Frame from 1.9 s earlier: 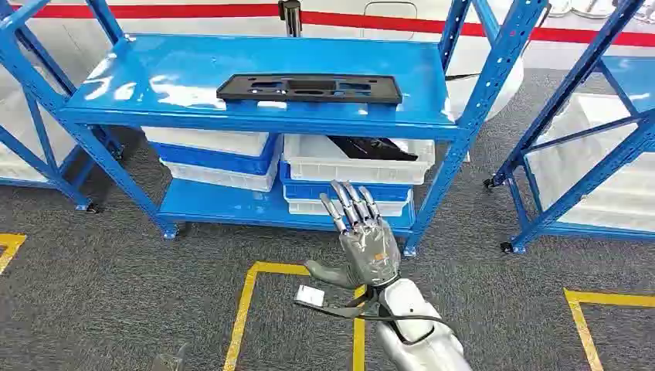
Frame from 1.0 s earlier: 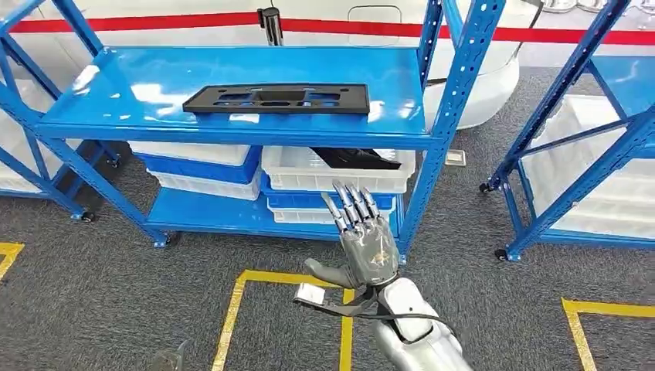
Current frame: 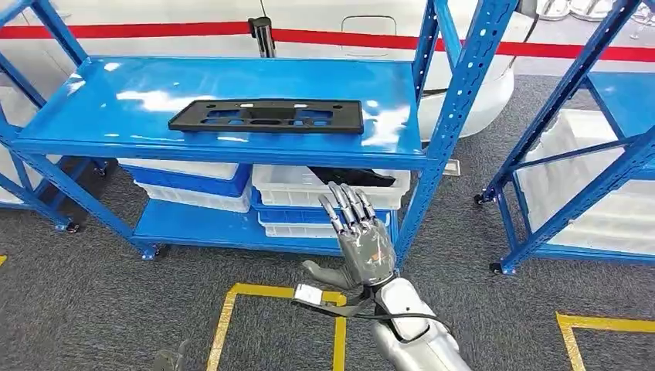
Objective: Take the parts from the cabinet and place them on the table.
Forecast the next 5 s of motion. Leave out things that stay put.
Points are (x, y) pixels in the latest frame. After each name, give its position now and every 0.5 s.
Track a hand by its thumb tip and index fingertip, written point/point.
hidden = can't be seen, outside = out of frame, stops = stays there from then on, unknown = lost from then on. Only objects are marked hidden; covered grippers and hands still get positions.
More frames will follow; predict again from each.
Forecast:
black plastic license plate bracket: (267, 116) (274, 122) (281, 129) (291, 137) (301, 144) (308, 152) (301, 158) (310, 163) (307, 168) (302, 172) (298, 176)
right robot hand: (303, 263)/(320, 197) (302, 266)/(320, 200) (303, 267)/(319, 203) (311, 262)/(319, 201) (318, 257)/(319, 200) (325, 248)/(320, 195) (326, 229)/(325, 173) (320, 212)/(318, 155) (313, 213)/(309, 156) stops

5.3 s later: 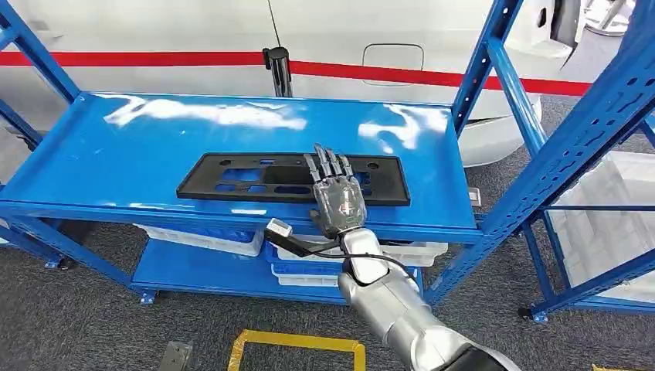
black plastic license plate bracket: (295, 178) (301, 178) (302, 178) (302, 184) (306, 187) (304, 147) (354, 82) (383, 77) (377, 96) (368, 108) (357, 116)
right robot hand: (313, 212)/(306, 155) (323, 206)/(318, 151) (323, 204)/(317, 155) (316, 202)/(310, 173) (317, 200)/(312, 179) (333, 179)/(337, 156) (376, 131)/(385, 120) (404, 150)/(408, 137) (392, 180)/(404, 157) (377, 195)/(398, 165) (374, 199)/(391, 170)

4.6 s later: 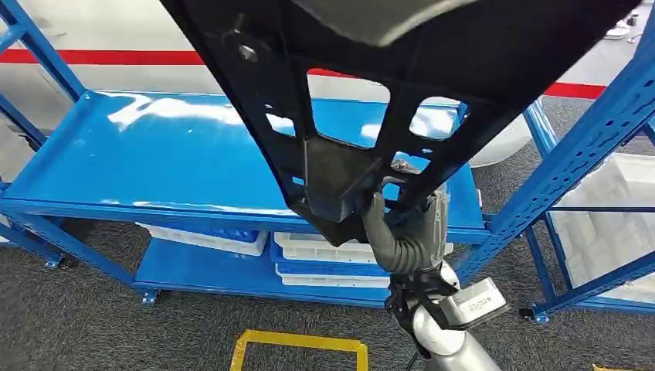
black plastic license plate bracket: (366, 109) (355, 117) (339, 126) (324, 145) (311, 165) (293, 192) (246, 241) (211, 277) (195, 298) (180, 319) (179, 306)
right robot hand: (376, 196)/(397, 165) (373, 199)/(389, 172) (368, 204)/(381, 177) (374, 212)/(383, 189) (378, 219)/(387, 199) (373, 234)/(386, 211) (364, 255)/(369, 223) (354, 269)/(349, 234) (344, 278)/(336, 245) (335, 287)/(322, 255) (322, 274)/(321, 243)

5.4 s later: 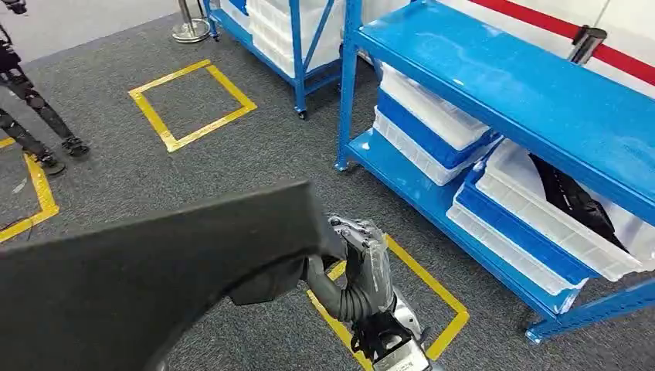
black plastic license plate bracket: (180, 290) (184, 283) (209, 286) (233, 289) (271, 285) (302, 274) (323, 261) (336, 249) (330, 247) (335, 248) (341, 253)
right robot hand: (312, 258)/(322, 230) (306, 260)/(320, 237) (318, 265)/(333, 244) (329, 269)/(345, 250) (350, 281)/(365, 260) (365, 291)/(380, 266) (372, 296)/(389, 270) (370, 293)/(388, 267) (366, 290)/(385, 265) (370, 291)/(387, 266) (373, 293)/(390, 267)
human hand: outside outside outside (96, 60)/(102, 72) (146, 46)/(151, 58) (209, 32)/(212, 43) (258, 24)/(260, 35) (325, 23)/(327, 34) (382, 28)/(384, 39) (442, 38)/(443, 50) (515, 57)/(514, 70)

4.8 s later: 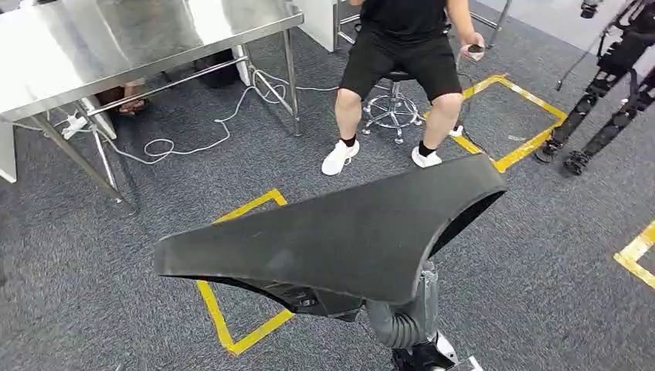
black plastic license plate bracket: (339, 248) (344, 254) (343, 241) (340, 239) (348, 228) (351, 216) (348, 207) (343, 203) (340, 202) (338, 202) (336, 192)
right robot hand: (372, 291)/(389, 266) (374, 292)/(391, 267) (370, 284)/(388, 261) (371, 283)/(390, 260) (375, 273)/(392, 252) (378, 259)/(394, 242) (377, 247)/(394, 234) (375, 246)/(393, 233) (377, 246)/(394, 233) (375, 245)/(393, 232) (373, 237)/(390, 224)
left robot hand: outside (154, 368)/(116, 362) outside (161, 360)/(125, 351) (163, 358)/(128, 347) (167, 355)/(132, 343) (169, 352)/(135, 340) (167, 352)/(133, 340) (170, 355)/(136, 343) (167, 349)/(134, 338) (165, 349)/(133, 339)
human hand: (478, 44)/(478, 56) (565, 74)/(563, 87) (615, 90)/(611, 105) outside outside outside outside outside outside outside outside

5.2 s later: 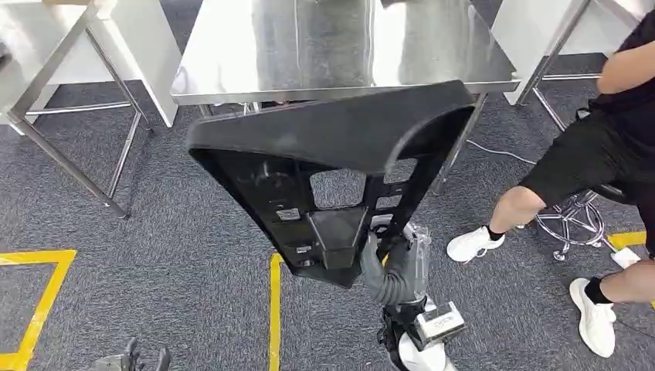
black plastic license plate bracket: (336, 187) (331, 186) (330, 174) (317, 173) (285, 179) (257, 183) (240, 180) (236, 181) (219, 191) (191, 197) (178, 194)
right robot hand: (372, 234)/(388, 220) (371, 233)/(386, 220) (370, 226)/(383, 212) (362, 224)/(371, 209) (344, 224)/(350, 208) (327, 224)/(331, 207) (315, 221)/(319, 204) (311, 221)/(315, 204) (304, 226)/(306, 209) (293, 227)/(291, 210) (288, 222)/(285, 206)
left robot hand: (165, 349)/(133, 339) (165, 348)/(134, 337) (169, 348)/(139, 337) (162, 348)/(131, 338) (152, 351)/(120, 345) (144, 353)/(111, 349) outside outside outside outside outside

